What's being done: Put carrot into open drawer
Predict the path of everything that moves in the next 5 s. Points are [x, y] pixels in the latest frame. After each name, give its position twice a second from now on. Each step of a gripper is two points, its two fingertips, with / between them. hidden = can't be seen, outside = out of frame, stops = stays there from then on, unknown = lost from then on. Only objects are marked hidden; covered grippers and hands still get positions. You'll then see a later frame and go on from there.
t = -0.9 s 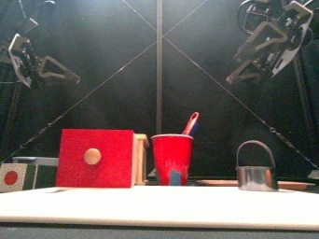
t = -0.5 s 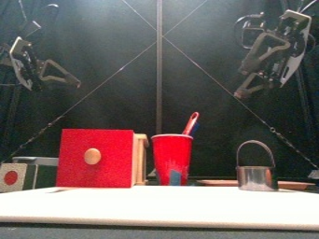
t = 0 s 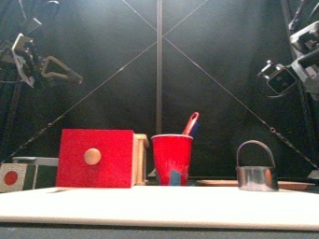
orange toy carrot: hidden hidden hidden [300, 155] [222, 110] [158, 102] [129, 115] [123, 121] [123, 122] hidden hidden
robot's right gripper: [313, 97]/outside outside outside [301, 105]/outside [201, 89]/[218, 108] [139, 102]/[157, 117] [114, 115]/[133, 126] [105, 119]/[125, 129] [104, 118]/[125, 129] [105, 114]/[127, 123] [164, 96]/[175, 103]

